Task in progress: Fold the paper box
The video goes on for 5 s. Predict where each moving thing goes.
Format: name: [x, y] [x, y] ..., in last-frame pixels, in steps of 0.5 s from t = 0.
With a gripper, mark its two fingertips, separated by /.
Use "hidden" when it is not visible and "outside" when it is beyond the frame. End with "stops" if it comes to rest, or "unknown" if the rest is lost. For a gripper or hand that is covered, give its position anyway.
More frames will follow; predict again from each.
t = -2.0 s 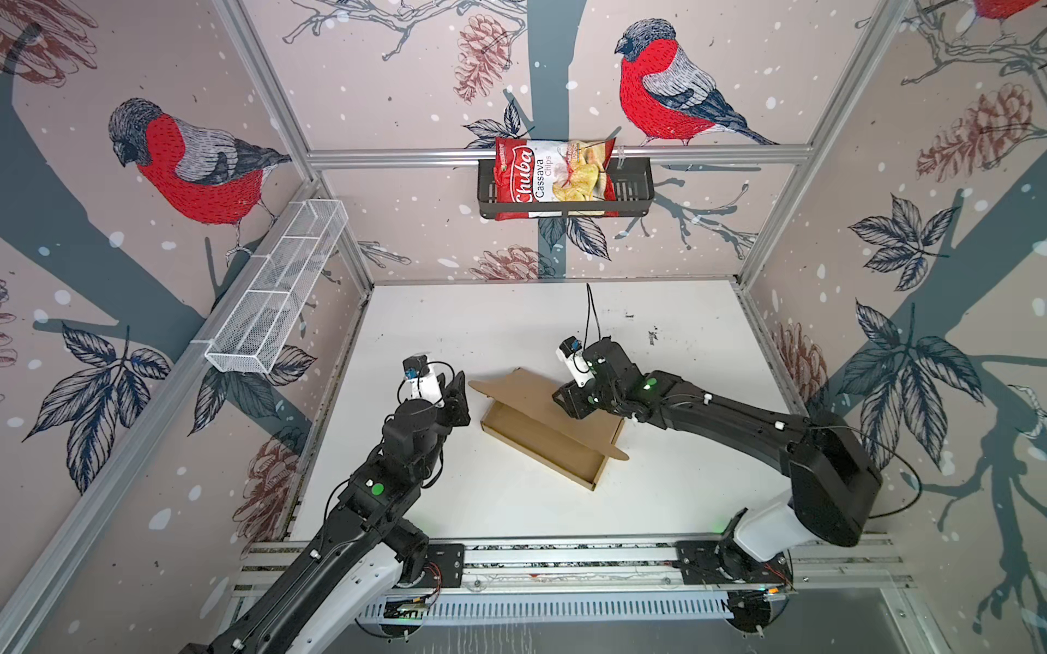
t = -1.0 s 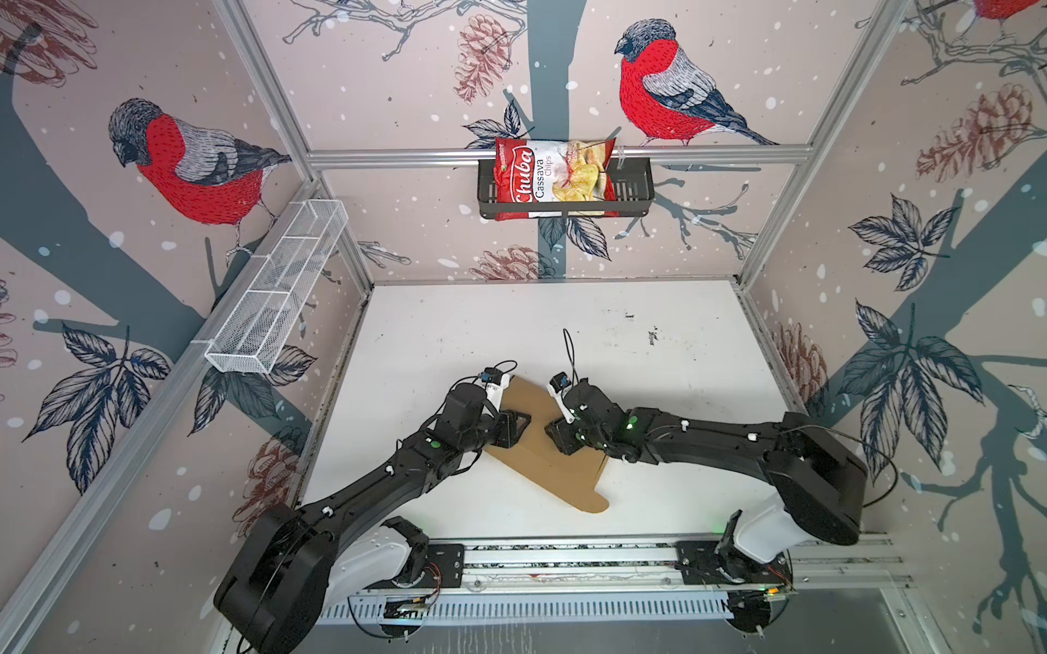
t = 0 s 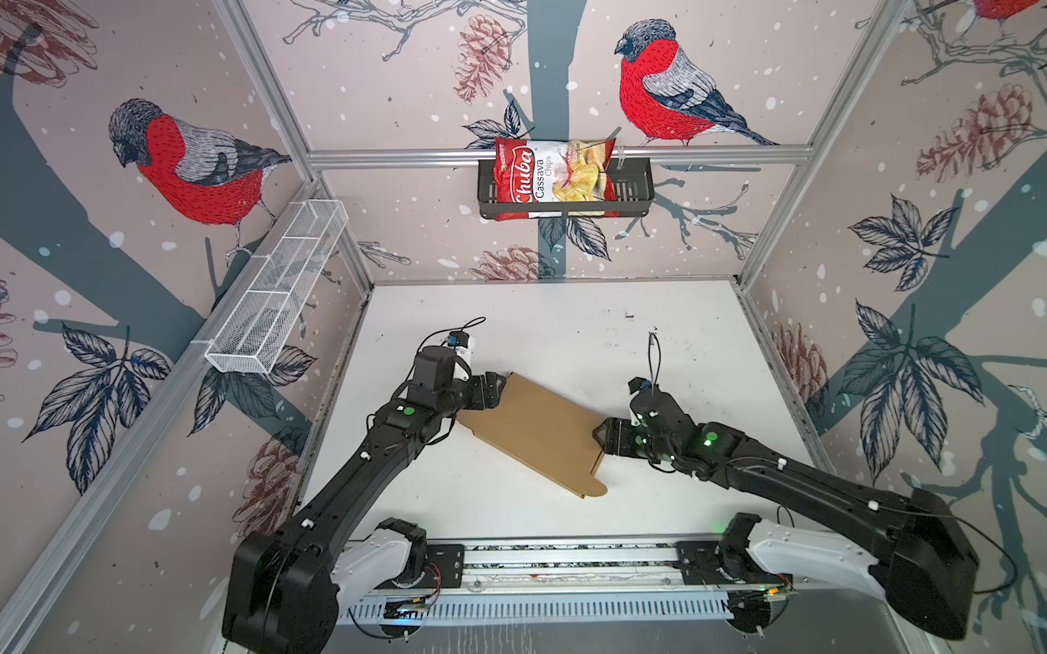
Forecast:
brown cardboard box: [538, 433] [542, 435] [543, 436] [542, 430] [549, 426] [555, 421] [556, 412] [556, 405] [551, 401] stops
robot's left gripper: [474, 379]/[504, 379] [481, 408]/[504, 407] [489, 415]/[507, 414] [477, 411]/[503, 409] [490, 421]/[508, 417] [489, 423]/[509, 416] [497, 414]/[510, 409] [497, 409]/[509, 404] [491, 403]/[503, 398] stops
robot's right gripper: [594, 432]/[620, 436] [589, 441]/[612, 449] [593, 432]/[616, 440] [589, 446]/[615, 452] [601, 418]/[626, 425] [607, 424]/[635, 430] [604, 426]/[627, 437] [594, 412]/[610, 423] [603, 405]/[613, 415] [603, 406]/[620, 421] [579, 400]/[592, 410]

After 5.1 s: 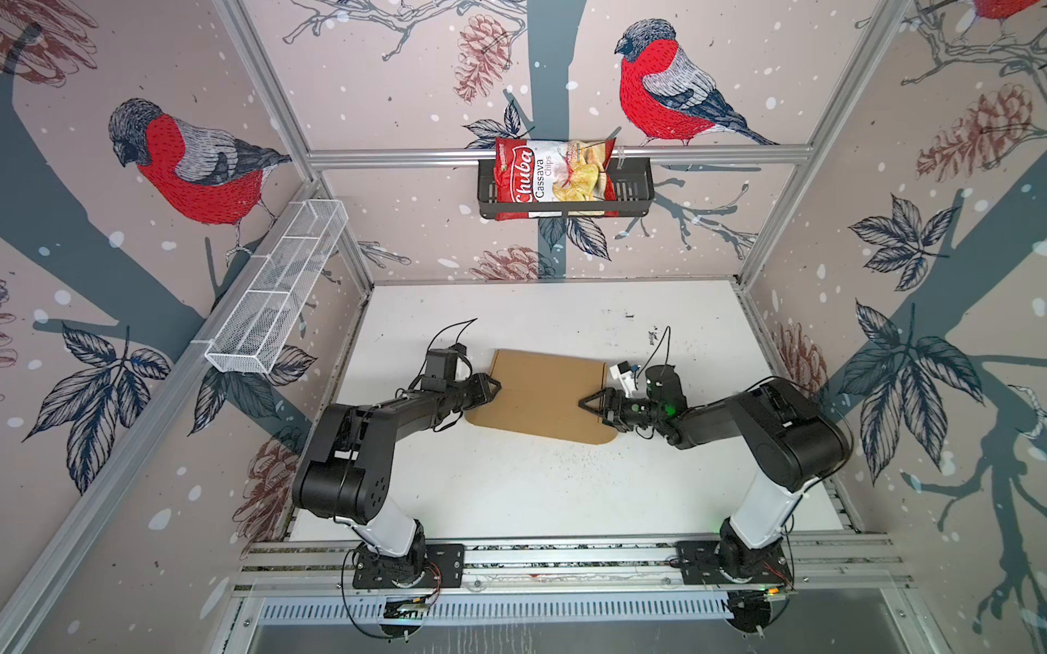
brown cardboard box: [545, 396] [540, 394] [547, 370] [562, 358] [557, 372] [555, 379] [554, 382] [555, 380] [558, 382] [562, 392] [559, 384]
robot's left gripper: [485, 396]/[498, 391] [471, 392]/[492, 383] [418, 324]/[456, 322] [528, 387]/[543, 426] [539, 375]/[542, 410] [539, 365]/[543, 403] [534, 384]/[535, 420] [534, 379]/[534, 400] [536, 372]/[537, 393] [535, 385]/[537, 411] [534, 371]/[536, 397]
robot's right gripper: [579, 404]/[591, 414] [585, 402]/[591, 412] [597, 380]/[600, 391] [614, 368]/[616, 382] [611, 382]/[614, 398] [611, 389]/[614, 405] [611, 389]/[613, 406] [607, 392]/[611, 409] [631, 371]/[634, 397] [637, 359]/[657, 360] [628, 376]/[652, 367]

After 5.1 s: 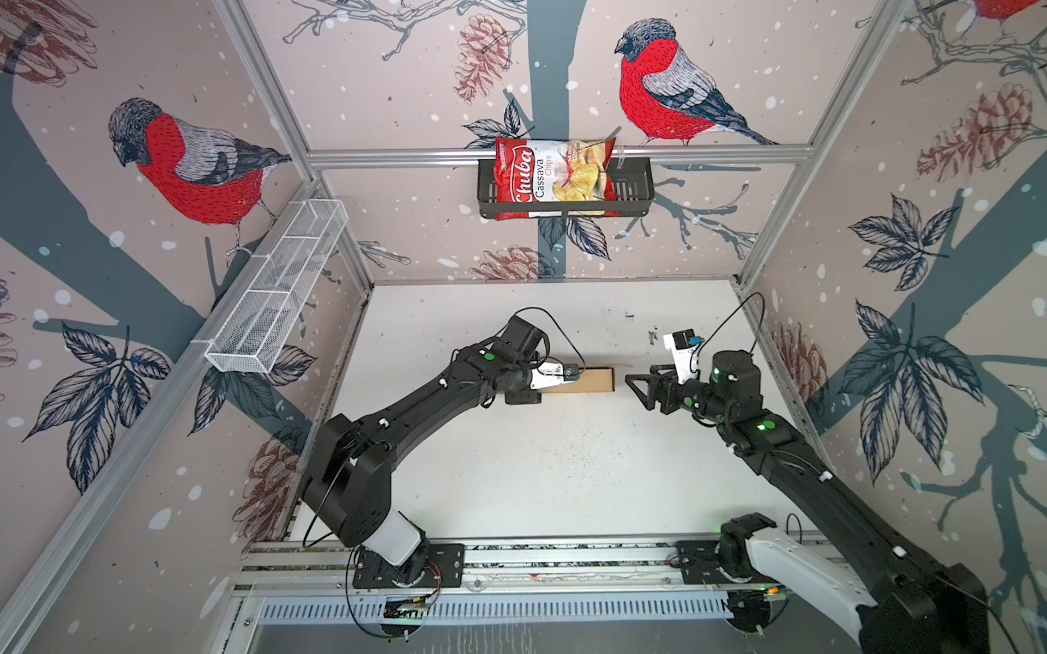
brown cardboard box: [558, 381] [561, 367] [565, 368] [571, 370] stops
robot's left gripper: [535, 368]/[536, 393] [542, 357]/[542, 381] [558, 358]/[557, 381] [560, 354]/[560, 376] stops
robot's right gripper: [627, 378]/[650, 369] [618, 361]/[643, 347] [661, 329]/[685, 324] [660, 338]/[683, 334] [653, 344]/[675, 341] [653, 344]/[676, 340] [649, 344]/[672, 342] [650, 352]/[671, 342] [639, 345]/[651, 338] [636, 349]/[639, 347] [636, 349]/[642, 348]

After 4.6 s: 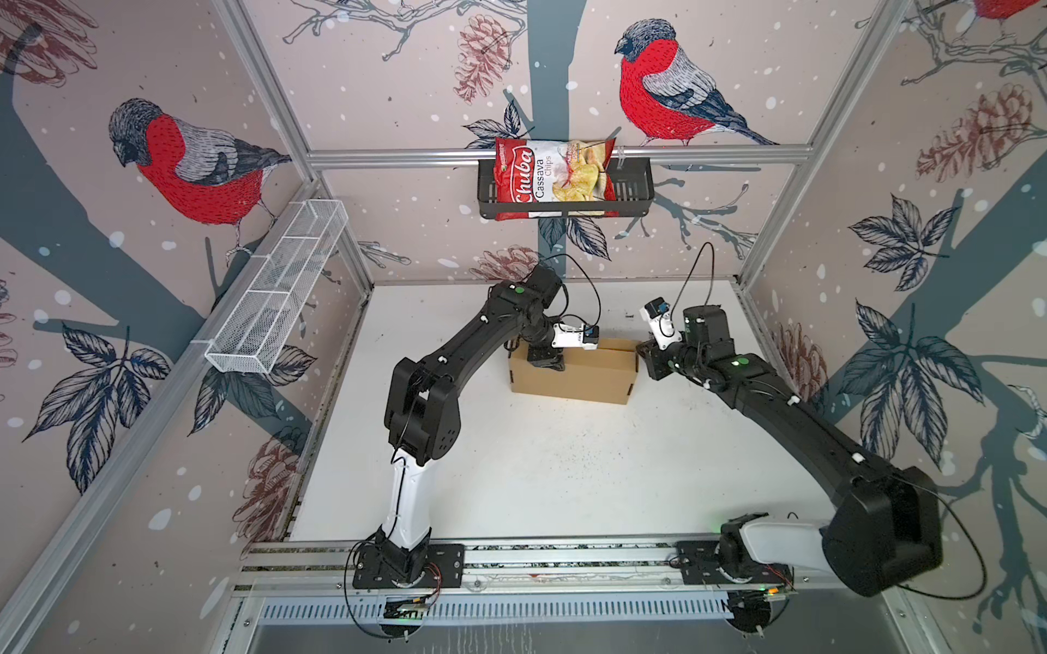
robot's right gripper: [637, 349]/[639, 347] [637, 351]/[643, 349] [642, 351]/[643, 351] [638, 351]/[651, 350] [642, 362]/[663, 365] [638, 356]/[646, 359] [649, 335]/[669, 334] [641, 339]/[659, 331] [642, 342]/[646, 340] [645, 352]/[647, 351] [644, 354]/[645, 354]

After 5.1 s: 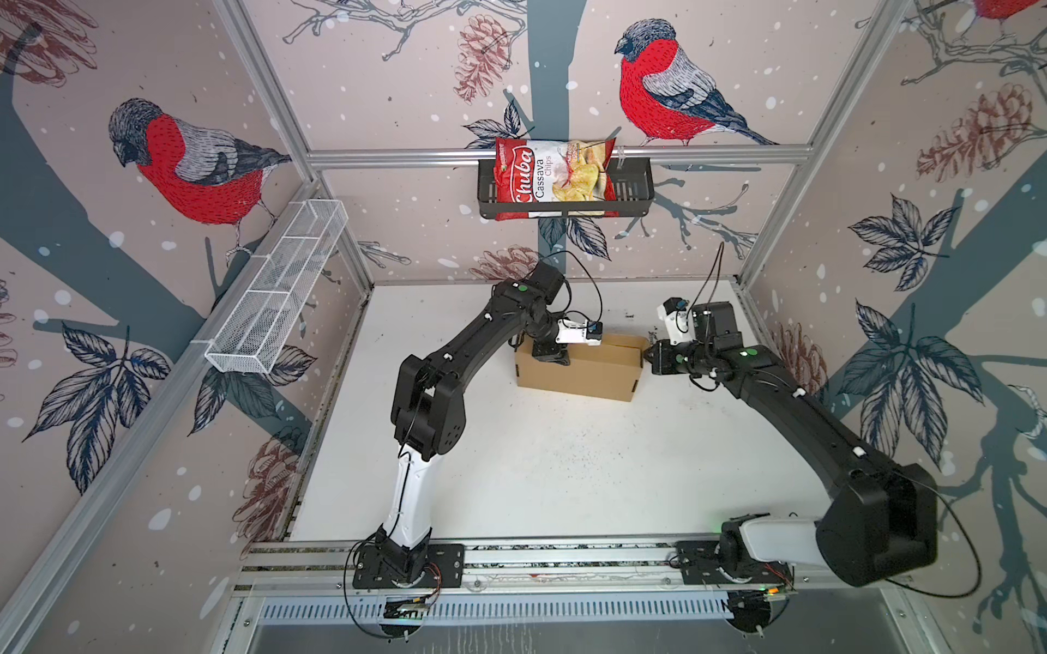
robot's left gripper: [568, 348]/[566, 366] [571, 347]/[569, 366] [570, 333]/[570, 359] [565, 315]/[567, 350] [512, 275]/[538, 305] [483, 323]/[499, 328] [504, 326]/[512, 330] [506, 333]/[511, 335] [513, 331]/[514, 331] stops

